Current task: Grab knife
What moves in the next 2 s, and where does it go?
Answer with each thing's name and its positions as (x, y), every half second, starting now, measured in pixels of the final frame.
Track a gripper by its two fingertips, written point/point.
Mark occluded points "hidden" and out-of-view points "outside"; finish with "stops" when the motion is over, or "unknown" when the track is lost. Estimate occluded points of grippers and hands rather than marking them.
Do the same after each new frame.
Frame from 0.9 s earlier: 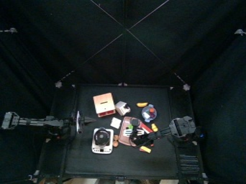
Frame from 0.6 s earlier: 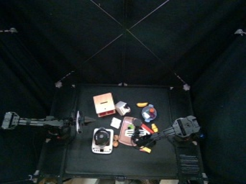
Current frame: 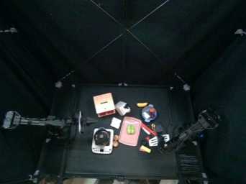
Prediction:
robot's right gripper: (149, 137)/(156, 135) (155, 137)/(161, 134) (154, 138)/(160, 134) (152, 139)/(158, 135) (152, 139)/(156, 136)

